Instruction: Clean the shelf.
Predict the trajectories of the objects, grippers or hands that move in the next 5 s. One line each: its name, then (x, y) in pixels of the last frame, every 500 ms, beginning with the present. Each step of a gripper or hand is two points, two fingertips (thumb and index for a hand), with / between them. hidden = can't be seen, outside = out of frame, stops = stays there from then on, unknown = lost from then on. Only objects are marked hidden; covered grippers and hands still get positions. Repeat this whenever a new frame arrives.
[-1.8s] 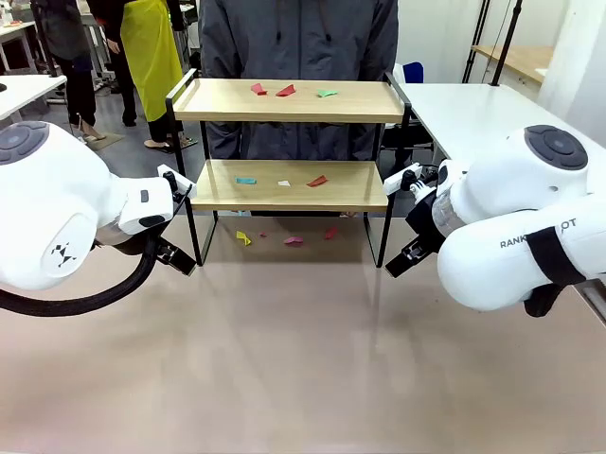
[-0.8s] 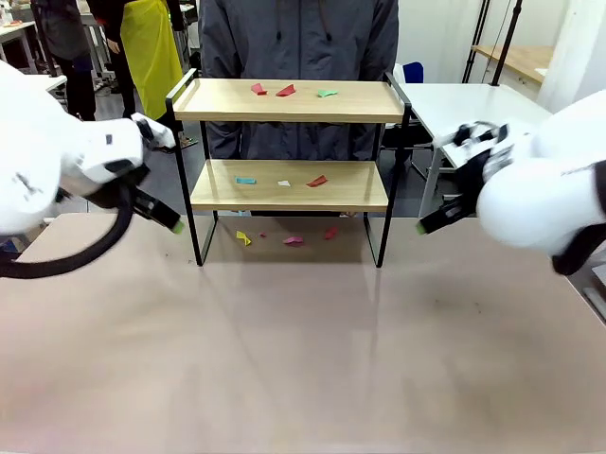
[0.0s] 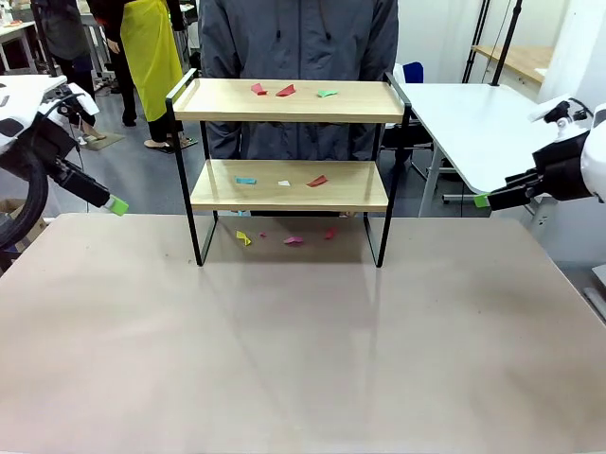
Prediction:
turquoise microfiber duster: hidden hidden hidden hidden hidden hidden hidden hidden hidden (222, 150) (182, 139)
robot's left gripper: (123, 212)/(106, 194) (108, 190)/(100, 171) (39, 185)/(61, 163) (16, 194)/(44, 169) (24, 191)/(47, 167) (25, 199)/(46, 170) (12, 198)/(37, 168) (7, 196)/(32, 166) (3, 191)/(27, 162) stops
robot's right gripper: (508, 183)/(478, 199) (518, 143)/(492, 155) (546, 126)/(538, 136) (557, 142)/(556, 156) (556, 153)/(556, 166) (542, 165)/(544, 180) stops

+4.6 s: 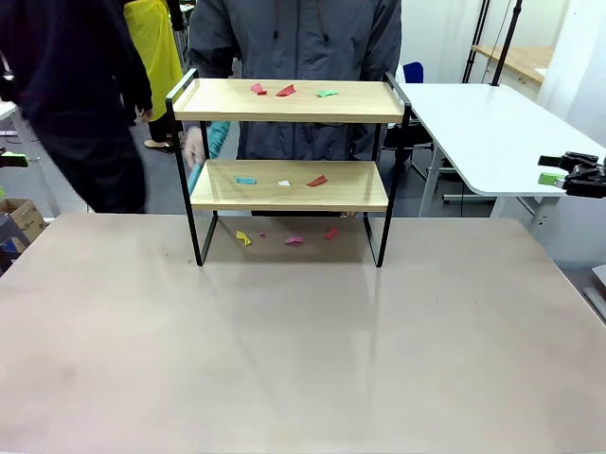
turquoise microfiber duster: (211, 149) (175, 136) (157, 120) (152, 114) (148, 116) stops
human hand: (200, 162)/(205, 172) (161, 144)/(170, 160) (142, 128)/(153, 148) (138, 123)/(149, 144) (133, 125)/(145, 145) (129, 127)/(142, 147) stops
robot's left gripper: (4, 191)/(27, 162) (4, 191)/(27, 162) (4, 191)/(27, 162) (4, 191)/(27, 162) (2, 187)/(24, 158) outside outside (55, 118)/(40, 113) (54, 110)/(36, 104) (121, 121)/(87, 107) (135, 138)/(95, 123)

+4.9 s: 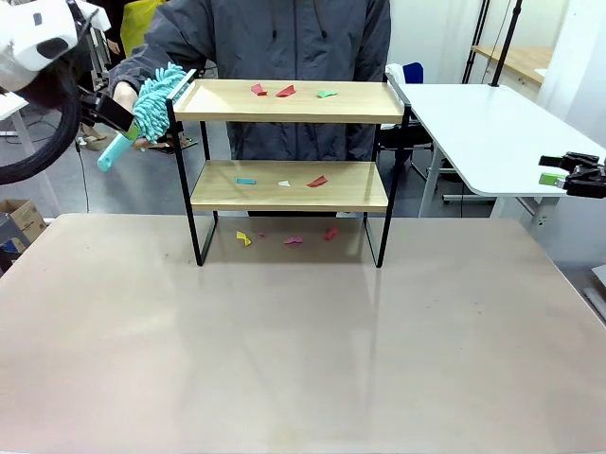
turquoise microfiber duster: (144, 115) (144, 114) (145, 114) (145, 113) (137, 114) (135, 119) (134, 122) (85, 121) (36, 157) (36, 228) (36, 252)
human hand: (128, 124)/(142, 144) (127, 123)/(142, 144) (129, 122)/(144, 143) (126, 122)/(140, 143) (111, 118)/(132, 146) (197, 178)/(192, 187) outside outside outside outside outside
robot's left gripper: (133, 135)/(93, 120) (140, 155)/(107, 144) (125, 150)/(118, 148) (117, 150)/(111, 149) (108, 149)/(102, 147) (110, 151)/(104, 150) (110, 151)/(104, 150) (48, 144)/(42, 141) outside outside outside

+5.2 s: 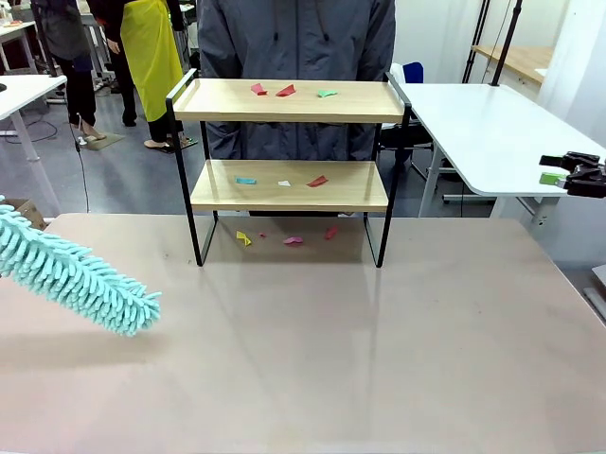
turquoise microfiber duster: (36, 262) (36, 262) (36, 262) (36, 262) (36, 262) (60, 251) (159, 213) (199, 184) (232, 184) (265, 183) (308, 172)
human hand: outside outside (337, 158)/(330, 168) (337, 158)/(330, 169) (338, 158)/(330, 169) (336, 158)/(330, 169) (329, 140)/(330, 149) (305, 153)/(300, 165) outside outside outside
robot's left gripper: outside outside outside outside outside outside (20, 201)/(24, 195) (144, 193)/(142, 188) (142, 191)/(140, 186) (206, 198)/(202, 194) (276, 195)/(269, 192)

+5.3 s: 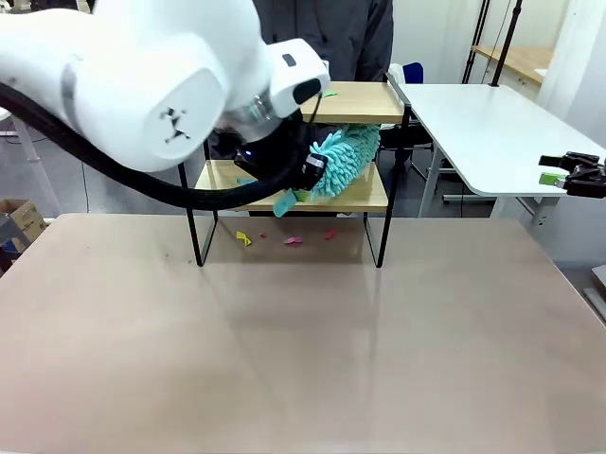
turquoise microfiber duster: (333, 166) (352, 180) (345, 183) (309, 186) (234, 190) (201, 193) (223, 196) (245, 199) (229, 225) (156, 287) (122, 312)
blue paper scrap: (246, 181) (246, 181) (246, 181) (246, 181) hidden (173, 229) hidden hidden hidden (181, 226) (181, 226)
robot's left gripper: (301, 195)/(294, 194) (330, 212)/(323, 211) (334, 222)/(327, 221) (294, 226)/(287, 225) (198, 232)/(191, 231) (162, 225)/(154, 222) (174, 223)/(166, 221) (198, 207)/(192, 205) (172, 237)/(168, 233) (54, 268)/(57, 263) (6, 274)/(11, 268)

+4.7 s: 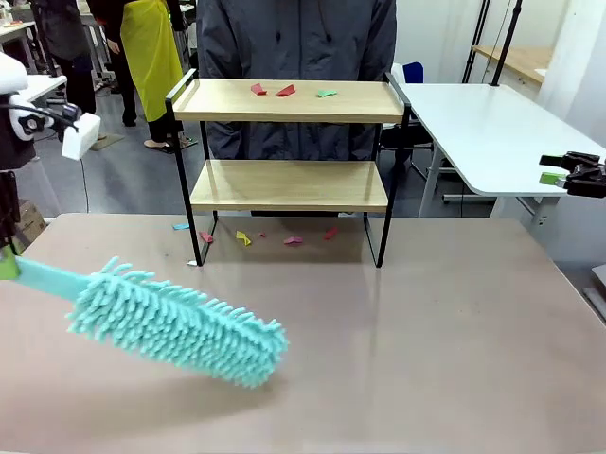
turquoise microfiber duster: (127, 311) (119, 312) (120, 312) (120, 312) (120, 312) (120, 312) (121, 312) (164, 273) (269, 146) (344, 31) (360, 11)
human hand: outside outside outside (271, 83)/(262, 92) (282, 57)/(271, 76) (285, 64)/(271, 82) (287, 65)/(272, 82) (285, 63)/(271, 82) (279, 61)/(272, 78) (273, 99)/(267, 111) (267, 158)/(259, 170)
robot's left gripper: (13, 276)/(17, 271) (5, 274)/(9, 268) (4, 274)/(8, 268) (4, 274)/(8, 268) (4, 274)/(8, 268) (4, 274)/(8, 268) (4, 274)/(8, 268) (29, 263)/(33, 258) (146, 154)/(147, 154) (295, 8)/(286, 13) (348, 18)/(338, 20)

